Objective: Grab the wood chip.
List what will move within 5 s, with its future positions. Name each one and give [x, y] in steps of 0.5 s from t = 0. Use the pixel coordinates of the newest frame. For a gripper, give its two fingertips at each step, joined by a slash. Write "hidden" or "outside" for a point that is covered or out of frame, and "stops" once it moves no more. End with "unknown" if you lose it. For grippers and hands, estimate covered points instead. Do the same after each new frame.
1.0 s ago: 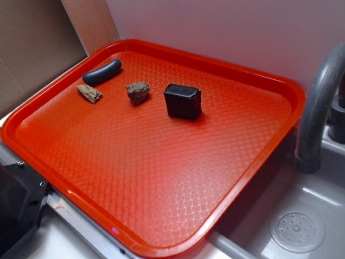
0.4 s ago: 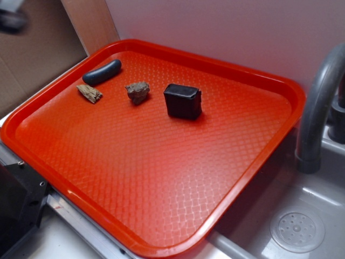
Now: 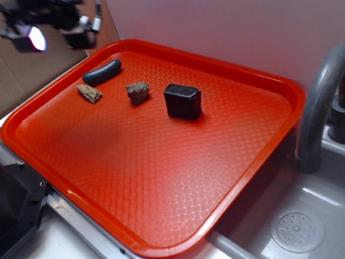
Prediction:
wood chip: [89, 93] [89, 93] [89, 93] [102, 82] [106, 76] [101, 76] [96, 75] stops
dark green toy pickle: [102, 73] [102, 73] [102, 73] [105, 69] [111, 63] [115, 57] [119, 50] stops
robot's right gripper: [50, 43]/[91, 41] [82, 84]/[118, 79] [84, 84]/[119, 79] [94, 89]/[128, 84] [96, 86]/[119, 81] [101, 83]/[110, 81] [84, 87]/[93, 86] [64, 64]/[86, 58] [75, 69]/[110, 57] [92, 73]/[125, 59] [99, 77]/[129, 62]

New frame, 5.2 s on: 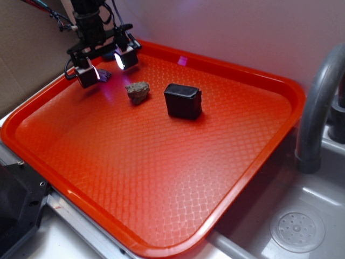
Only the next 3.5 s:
wood chip: [96, 75] [97, 74] [103, 70] [106, 68] [104, 70] [99, 74] [86, 91] [58, 64]
robot's right gripper: [100, 78]/[130, 63] [97, 78]/[126, 63] [96, 73]/[124, 59] [93, 77]/[120, 64] [93, 79]/[109, 72] [91, 81]/[108, 74] [87, 97]/[107, 93] [71, 50]/[91, 51]

